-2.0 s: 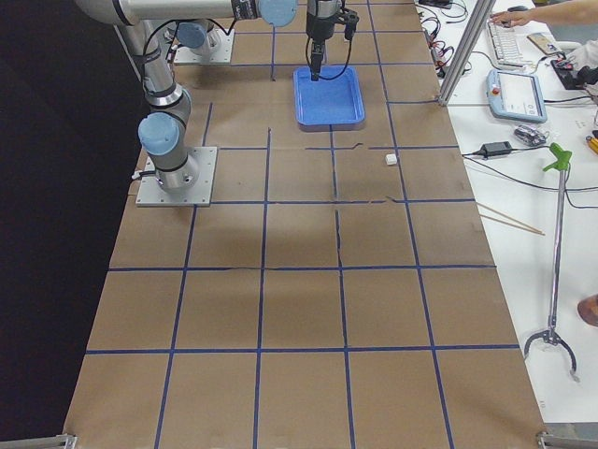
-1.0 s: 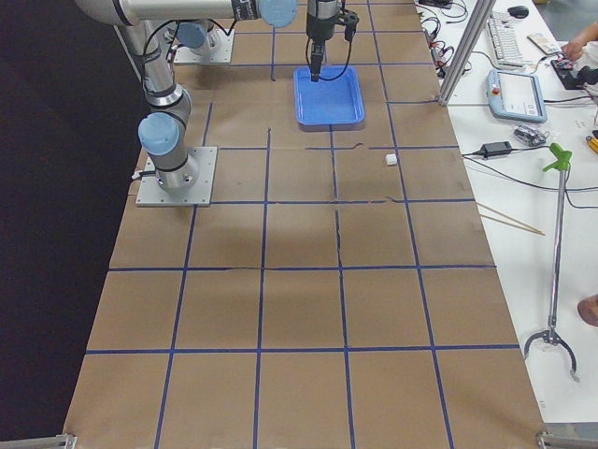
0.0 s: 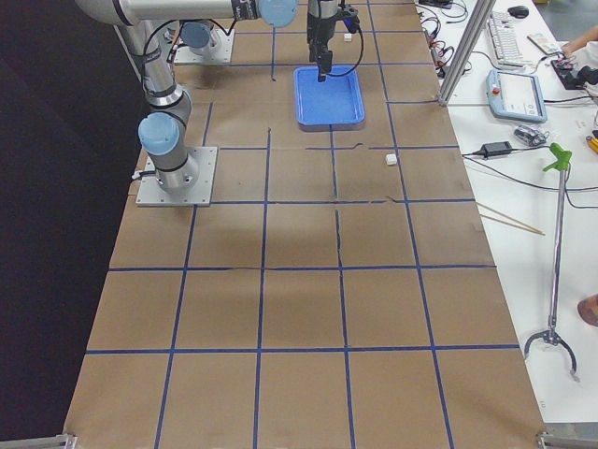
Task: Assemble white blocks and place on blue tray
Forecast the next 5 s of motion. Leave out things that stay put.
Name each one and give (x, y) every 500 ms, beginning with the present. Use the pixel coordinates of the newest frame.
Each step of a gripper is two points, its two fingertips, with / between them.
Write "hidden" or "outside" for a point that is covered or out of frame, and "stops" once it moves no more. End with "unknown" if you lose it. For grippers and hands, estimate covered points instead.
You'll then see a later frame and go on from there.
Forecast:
robot's left gripper: outside/(321, 6) (329, 3)/(332, 15) (336, 10)/(339, 23) (339, 17)/(341, 30) (343, 24)/(346, 36) (344, 32)/(347, 43) (349, 31)/(352, 42) (348, 34)/(350, 44) (347, 35)/(349, 44) (349, 36)/(349, 41) (345, 36)/(344, 40)
robot's right gripper: (312, 64)/(322, 81) (309, 69)/(330, 82) (328, 87)/(355, 95) (364, 110)/(392, 114) (384, 133)/(410, 134) (384, 142)/(408, 141) (383, 153)/(407, 150) (378, 158)/(401, 156) (378, 159)/(401, 157) (378, 161)/(398, 159) (382, 160)/(395, 159)

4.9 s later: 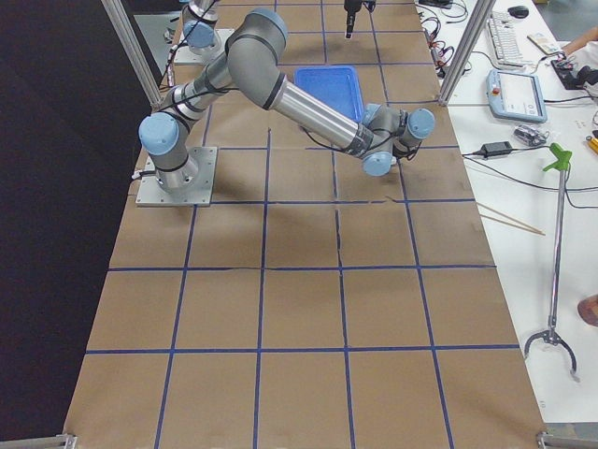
white block: (392, 159) (392, 159) (393, 155) (395, 150) (390, 136) (378, 120) (360, 114) (353, 112) (352, 112) (352, 110) (349, 101)
white block: (348, 33) (336, 40) (335, 58) (334, 75) hidden hidden hidden hidden hidden hidden hidden
robot's left gripper: (348, 35)/(347, 40) (338, 40)/(334, 44) (334, 55)/(326, 57) (339, 73)/(331, 74) (332, 87)/(324, 87) (326, 89)/(318, 89) (329, 91)/(321, 91) (330, 92)/(319, 93) (334, 91)/(316, 91) (338, 72)/(318, 74) (330, 28)/(309, 30)
robot's right gripper: (381, 161)/(396, 159) (384, 160)/(396, 159) (387, 159)/(395, 158) (390, 156)/(399, 155) (389, 141)/(398, 141) (371, 120)/(381, 120) (350, 111)/(360, 111) (348, 113)/(358, 113) (348, 113)/(357, 113) (348, 113)/(357, 112) (345, 104)/(355, 104)

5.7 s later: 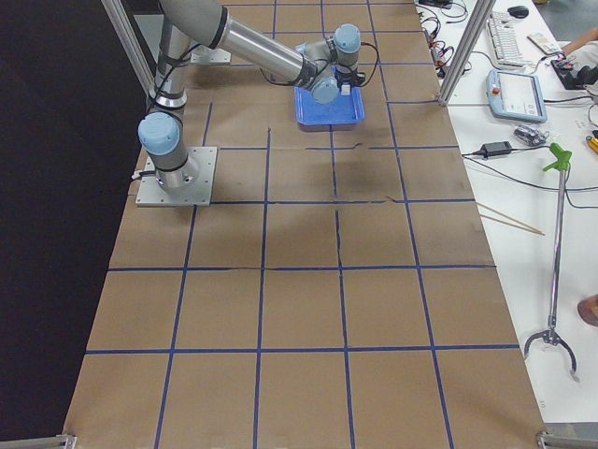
white block: (346, 89) (339, 93) (333, 97) (330, 98) (330, 98) stops
robot's right gripper: (342, 90)/(351, 90) (337, 93)/(346, 94) (330, 99)/(338, 99) (325, 100)/(333, 100) stops

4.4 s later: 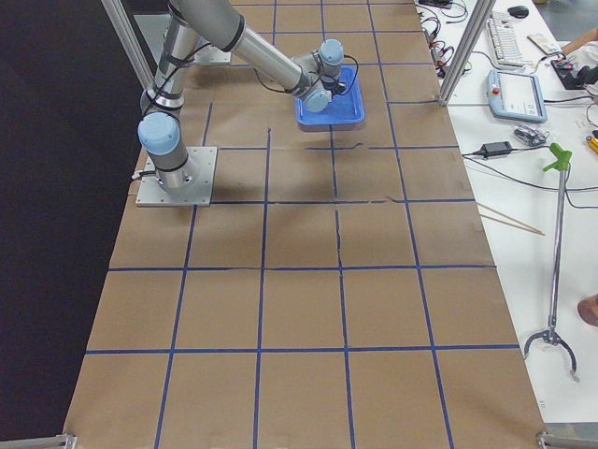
robot's right gripper: (323, 97)/(331, 98) (323, 98)/(331, 98) (323, 97)/(331, 97) (317, 95)/(338, 96) (321, 89)/(342, 91) (321, 86)/(343, 91) (321, 86)/(342, 96) (328, 81)/(344, 97) (333, 67)/(336, 85) (331, 60)/(329, 78) (329, 57)/(327, 75)

